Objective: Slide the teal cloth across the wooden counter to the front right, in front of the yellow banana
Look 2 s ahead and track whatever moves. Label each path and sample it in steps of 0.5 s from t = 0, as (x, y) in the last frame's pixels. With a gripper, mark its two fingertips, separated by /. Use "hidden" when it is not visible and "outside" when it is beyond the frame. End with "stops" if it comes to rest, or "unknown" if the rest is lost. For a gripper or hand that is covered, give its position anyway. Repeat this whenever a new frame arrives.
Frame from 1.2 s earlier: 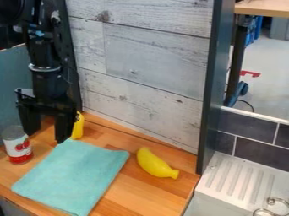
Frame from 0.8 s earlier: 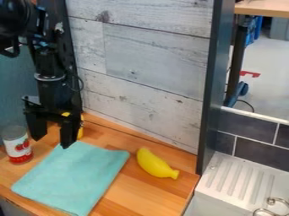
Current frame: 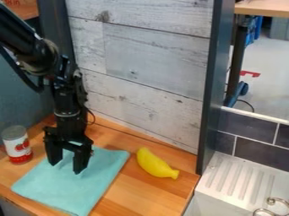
teal cloth: (72, 176) (77, 179) (94, 191) (111, 203) (127, 214)
black robot gripper: (54, 165)/(79, 174) (65, 175)/(87, 184) (80, 187)/(104, 195) (96, 198)/(120, 205) (112, 210)/(137, 214)

